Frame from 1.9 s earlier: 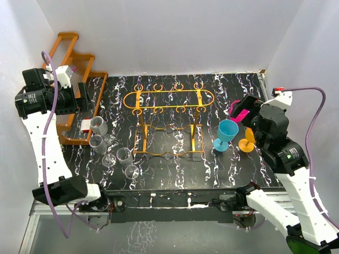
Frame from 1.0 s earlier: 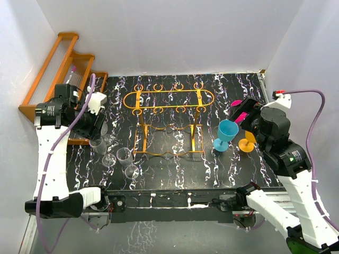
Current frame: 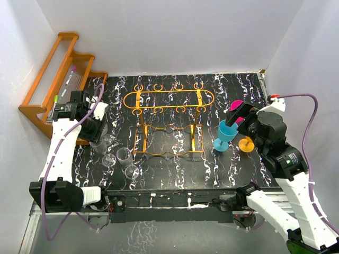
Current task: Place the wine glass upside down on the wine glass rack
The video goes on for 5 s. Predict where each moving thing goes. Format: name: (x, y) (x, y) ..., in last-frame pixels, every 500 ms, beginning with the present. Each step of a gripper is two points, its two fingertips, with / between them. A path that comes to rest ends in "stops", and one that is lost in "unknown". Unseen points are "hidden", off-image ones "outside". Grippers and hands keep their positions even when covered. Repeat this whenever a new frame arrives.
clear champagne flute: (102, 150) (101, 148) (101, 133) (101, 100) (108, 52) (115, 35) (118, 34) (122, 36) (129, 41) (133, 44) (134, 44)
robot's left gripper: (91, 141)/(98, 143) (93, 144)/(95, 144) (89, 126)/(91, 127) (82, 95)/(84, 95) (90, 60)/(92, 61) (91, 44)/(94, 46) (96, 44)/(99, 46) (99, 45)/(101, 47) (108, 51)/(110, 53) stops
robot's right gripper: (227, 112)/(246, 120) (227, 112)/(246, 120) (233, 108)/(253, 117) (241, 96)/(262, 104) (211, 68)/(228, 67) (194, 49)/(197, 46) (150, 46)/(153, 40) (144, 36)/(148, 30) (142, 31)/(144, 28) (141, 31)/(142, 30) (138, 33)/(138, 32)

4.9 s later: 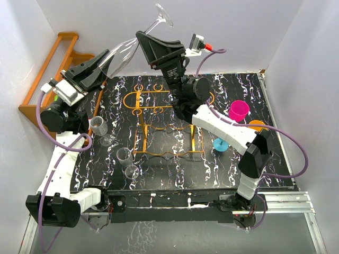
clear champagne flute: (134, 44) (135, 44) (162, 25) (227, 26) (235, 59) (221, 78) (209, 88) (199, 95) (199, 98) stops
robot's left gripper: (110, 52)/(112, 54) (110, 52)/(112, 54) (109, 39)/(122, 54) (101, 28)/(123, 44) (94, 51)/(116, 58) (84, 58)/(108, 62) (85, 65)/(109, 70) (77, 87)/(99, 89) (76, 91)/(98, 93) (77, 94)/(99, 96) (81, 97)/(102, 99)
robot's right gripper: (138, 33)/(138, 32) (139, 31)/(139, 31) (163, 13)/(164, 12) (228, 8)/(230, 8) (235, 57)/(237, 56) (222, 69)/(224, 68) (205, 81)/(206, 79) (198, 85)/(198, 83) (196, 88)/(196, 86) (198, 90)/(199, 88) (196, 89)/(196, 87)

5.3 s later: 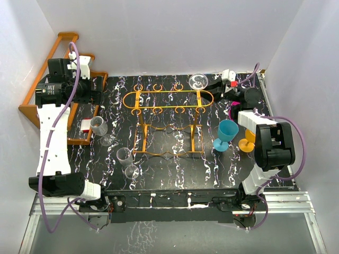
clear wine glass: (101, 130) (101, 130) (101, 130) (101, 130) (101, 130) (101, 130) (101, 130) (102, 130) (104, 129) (97, 89) (92, 49)
robot's left gripper: (82, 97)/(103, 99) (83, 99)/(104, 101) (83, 107)/(104, 110) (82, 112)/(103, 116) (85, 115)/(105, 118) (90, 117)/(100, 118) (87, 117)/(95, 117) (89, 122)/(96, 122) (93, 124)/(94, 124) (82, 82)/(83, 83) (77, 46)/(78, 47)
robot's right gripper: (195, 91)/(195, 89) (195, 100)/(196, 92) (203, 100)/(211, 82) (225, 84)/(244, 76) (244, 79)/(265, 83) (230, 98)/(249, 102) (226, 100)/(245, 103) (228, 98)/(246, 101) (228, 97)/(247, 101) (247, 82)/(269, 89) (234, 44)/(243, 45)

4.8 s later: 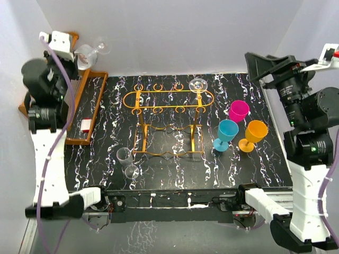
clear wine glass: (91, 53) (95, 42) (93, 42) (96, 51) (101, 54) (104, 56) (104, 56) (102, 56) (123, 43) (189, 81) (195, 129)
robot's left gripper: (76, 53)/(77, 54) (75, 47)/(77, 47) (70, 56)/(71, 56) (73, 62)/(75, 62) (79, 64)/(80, 64) (82, 64)/(83, 65) (83, 65)/(84, 65) (81, 64)/(87, 67) (75, 61)/(100, 72) (65, 55)/(93, 60) (78, 90)/(101, 91)
robot's right gripper: (247, 52)/(265, 55) (167, 40)/(172, 41) (126, 50)/(130, 46) (111, 47)/(115, 46) (115, 44)/(116, 42) (111, 44)/(112, 42) (108, 46)/(108, 45) (107, 43)/(107, 43) (126, 31)/(127, 31) (192, 72)/(193, 72) (195, 121)/(196, 121)

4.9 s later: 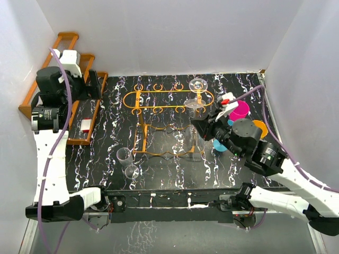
clear wine glass: (194, 129) (200, 130) (201, 131) (199, 129) (198, 122) stops
robot's left gripper: (77, 84)/(100, 85) (77, 97)/(99, 97) (79, 98)/(101, 98) (80, 101)/(102, 102) (80, 102)/(102, 103) (79, 104)/(101, 105) (77, 110)/(99, 110) (78, 111)/(100, 112) (80, 111)/(101, 112) (84, 112)/(104, 113) (84, 112)/(105, 113)
robot's right gripper: (193, 119)/(194, 118) (206, 120)/(207, 119) (202, 122)/(203, 121) (198, 120)/(200, 119) (197, 121)/(207, 119) (200, 128)/(218, 126) (216, 128)/(238, 130) (233, 108)/(253, 116) (248, 103)/(257, 107) (248, 105)/(256, 109) (245, 105)/(251, 107)

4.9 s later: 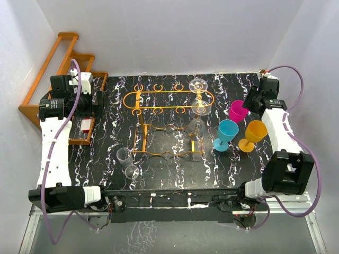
pink plastic wine glass: (238, 112) (248, 91) (254, 67) (239, 33) (196, 31) (157, 38) (159, 39) (147, 48) (139, 54) (147, 48) (143, 49)
robot's left gripper: (84, 112)/(105, 113) (78, 104)/(100, 107) (78, 64)/(100, 68) (126, 51)/(132, 43) (144, 47)/(145, 39) (137, 41)/(136, 32) (136, 41)/(134, 33) (136, 36)/(133, 27) (139, 37)/(137, 30) (140, 39)/(139, 32) (140, 38)/(139, 33)
robot's right gripper: (245, 105)/(252, 108) (247, 109)/(247, 109) (276, 63)/(277, 63) (260, 29)/(261, 29) (222, 28)/(223, 27) (168, 46)/(169, 45) (172, 52)/(173, 51) (161, 60)/(163, 60) (148, 67)/(149, 67) (156, 63)/(158, 63) (150, 65)/(151, 65)

